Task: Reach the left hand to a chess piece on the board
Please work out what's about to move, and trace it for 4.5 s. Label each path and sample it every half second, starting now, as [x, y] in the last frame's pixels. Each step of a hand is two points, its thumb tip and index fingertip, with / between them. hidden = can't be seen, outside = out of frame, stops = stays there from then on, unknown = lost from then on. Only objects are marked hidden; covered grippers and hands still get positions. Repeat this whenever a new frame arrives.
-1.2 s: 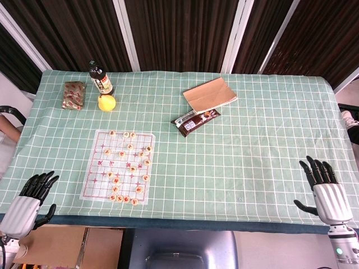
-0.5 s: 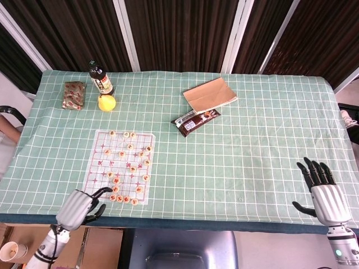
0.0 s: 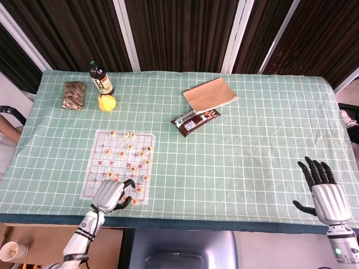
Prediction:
left robot hand: [130, 198]/[134, 187] [143, 193]/[147, 182] [139, 193]/[143, 183] [138, 194]/[141, 185] [138, 193]/[141, 185] [136, 190]/[139, 181] [137, 189]/[140, 179] [105, 197]/[106, 180] [65, 208]/[63, 182] [41, 214]/[37, 183]
right robot hand: [293, 202]/[298, 162] [293, 202]/[298, 162] [294, 202]/[299, 162] [294, 202]/[299, 163] [294, 202]/[299, 163] [295, 202]/[300, 163] [296, 203]/[301, 163] [295, 205]/[299, 165] [293, 207]/[296, 167] [292, 208]/[294, 168]

